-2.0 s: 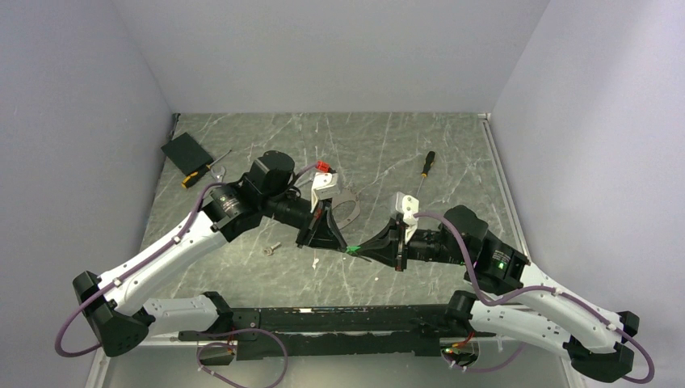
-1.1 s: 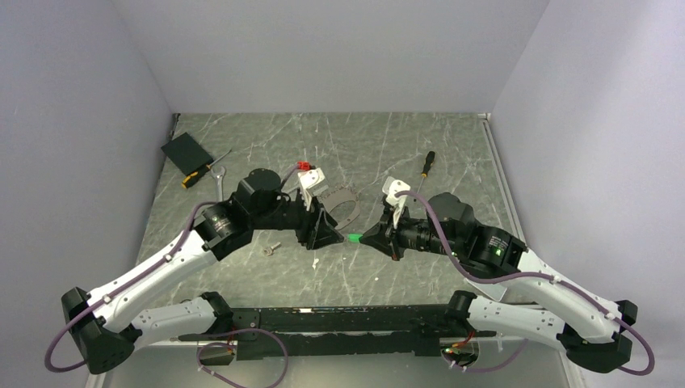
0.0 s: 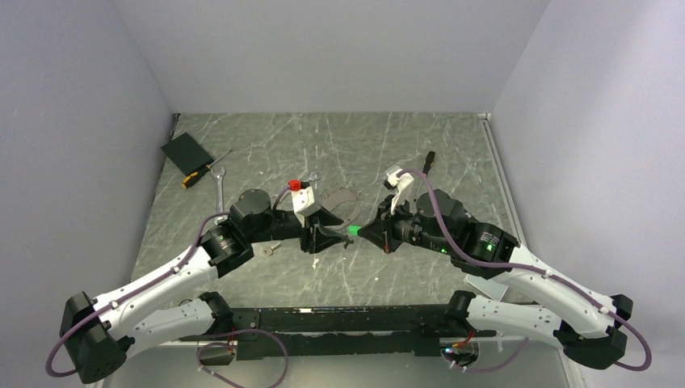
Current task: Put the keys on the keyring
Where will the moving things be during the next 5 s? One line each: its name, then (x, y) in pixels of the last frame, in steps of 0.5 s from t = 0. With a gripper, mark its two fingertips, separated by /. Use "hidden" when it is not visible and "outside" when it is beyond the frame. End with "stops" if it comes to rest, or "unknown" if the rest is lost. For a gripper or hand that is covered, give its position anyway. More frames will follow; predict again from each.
key with green tag: (352, 233) (352, 228) (353, 228) (354, 229) (350, 233) (346, 246) (351, 241) (353, 237) hidden (360, 239) (360, 243)
robot's left gripper: (343, 222)/(347, 237) (348, 225)/(350, 235) (349, 229)/(349, 231) (348, 230)/(348, 230) (343, 232)/(343, 232) (346, 237)/(346, 237) (348, 237)/(348, 237) (354, 228)/(354, 228) (356, 226)/(356, 226) (357, 225)/(357, 225) (358, 232)/(358, 232)
robot's right gripper: (359, 230)/(359, 230) (359, 228)/(359, 228) (359, 228)/(359, 228) (361, 227)/(361, 227) (358, 231)/(358, 230) (363, 235)/(382, 222) (360, 249)/(371, 226) (348, 239)/(359, 221) (348, 232)/(355, 222) (354, 229)/(356, 226) (356, 235)/(358, 231)

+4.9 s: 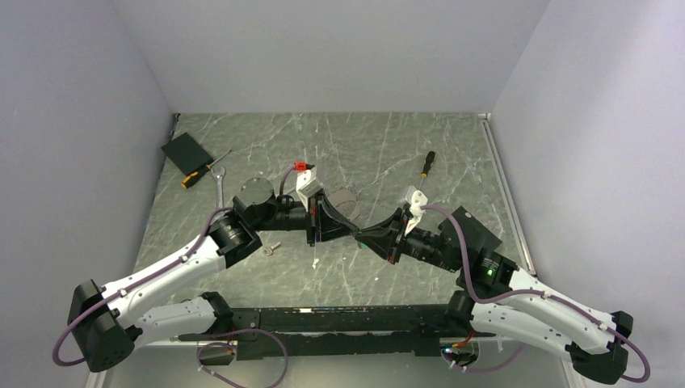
key with green tag: (360, 243) (360, 244) (360, 246) (363, 247) (383, 248) stops
large metal keyring: (339, 209) (339, 209) (339, 209) (339, 209) (339, 209) (339, 209) (339, 209) (339, 209) (339, 209) (341, 209) (335, 224)
robot's left gripper: (358, 230)/(358, 230) (358, 233)/(358, 233) (358, 235)/(358, 235) (354, 227)/(357, 254) (318, 217)/(339, 230) (311, 228)/(324, 233) (324, 220)/(332, 223) (321, 227)/(327, 230) (323, 225)/(327, 227) (327, 223)/(327, 223) (332, 220)/(332, 220)
robot's right gripper: (356, 234)/(357, 231) (355, 236)/(358, 230) (356, 236)/(356, 236) (360, 237)/(360, 236) (380, 237)/(380, 237) stops

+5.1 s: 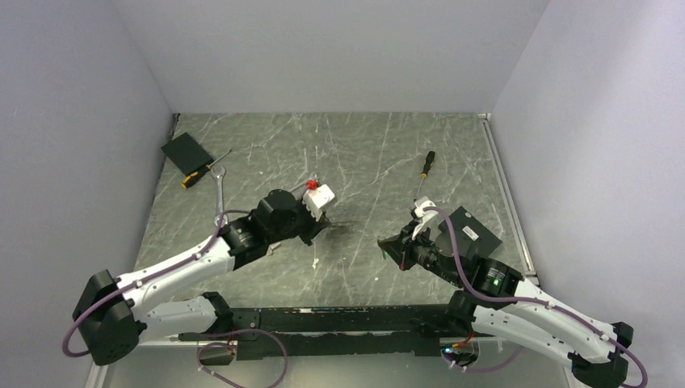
key with green tag: (383, 253) (373, 257) (366, 256) (359, 258) (356, 262) (351, 268) (349, 268) (347, 267) (346, 266) (349, 260) (354, 253)
large metal keyring: (334, 226) (331, 247) (332, 266) (338, 271) (339, 275) (340, 276) (340, 275) (340, 273) (340, 279) (338, 272) (340, 268)
robot's left gripper: (330, 222)/(330, 222) (327, 235)/(327, 235) (332, 250)/(332, 250) (336, 256)/(336, 256) (336, 263)/(336, 263) (338, 266)/(338, 266) (338, 268)/(338, 268) (339, 265)/(339, 265) (340, 261)/(340, 261) stops
robot's right gripper: (380, 242)/(381, 242) (370, 246)/(370, 246) (364, 248)/(364, 248) (357, 253)/(357, 252) (353, 261)/(353, 260) (346, 270)/(346, 269) (350, 265)/(350, 265) (346, 267)/(346, 266) (346, 267)/(346, 267) (348, 261)/(348, 260) (355, 251)/(355, 251)

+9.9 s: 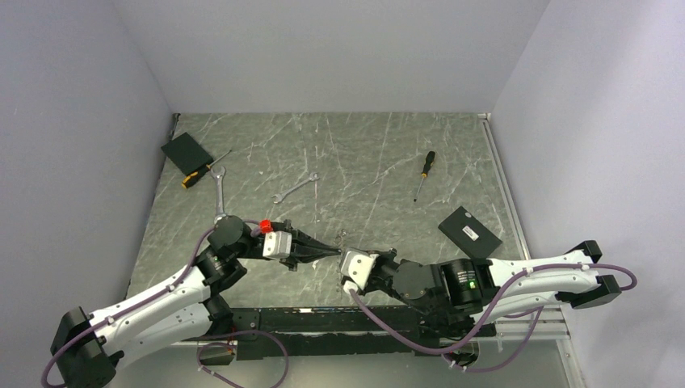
key with green tag: hidden hidden (359, 256) (359, 254) (359, 253) (357, 252) (352, 252) (349, 251) (348, 249) (348, 239) hidden
large metal keyring: (342, 264) (339, 274) (335, 283) (337, 282) (336, 282) (334, 278) (326, 271) (321, 267) (322, 264) (325, 255) (322, 249)
robot's left gripper: (340, 252)/(340, 252) (340, 256)/(340, 256) (340, 264)/(340, 264) (340, 268)/(340, 268) (341, 267)/(341, 267) (342, 267)/(342, 267) (338, 250)/(335, 269) (325, 243)/(323, 279) (318, 240)/(320, 266) (292, 219)/(306, 240) (293, 217)/(314, 241)
robot's right gripper: (348, 249)/(348, 249) (347, 253)/(347, 252) (348, 258)/(348, 258) (347, 260)/(347, 259) (348, 258)/(348, 258) (347, 258)/(347, 257) (340, 258)/(340, 257) (335, 257)/(335, 257) (334, 255)/(334, 255) (336, 246)/(335, 246) (338, 226)/(338, 225)

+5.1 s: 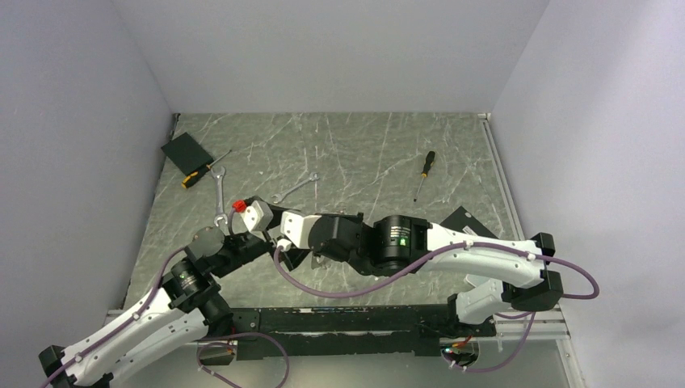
robot's left gripper: (301, 212)/(319, 239) (312, 206)/(328, 232) (320, 203)/(334, 230) (322, 214)/(331, 239) (326, 217)/(332, 234) (326, 218)/(331, 230) (328, 223)/(331, 231) (325, 236)/(326, 245) (319, 232)/(322, 258) (298, 217)/(311, 256) (289, 216)/(306, 233)
robot's right gripper: (337, 219)/(337, 218) (338, 219)/(338, 219) (340, 220)/(340, 219) (334, 220)/(334, 220) (333, 222)/(333, 222) (332, 224)/(332, 223) (331, 226)/(331, 225) (327, 234)/(327, 234) (325, 236)/(325, 236) (322, 234)/(322, 234) (315, 222)/(315, 222)

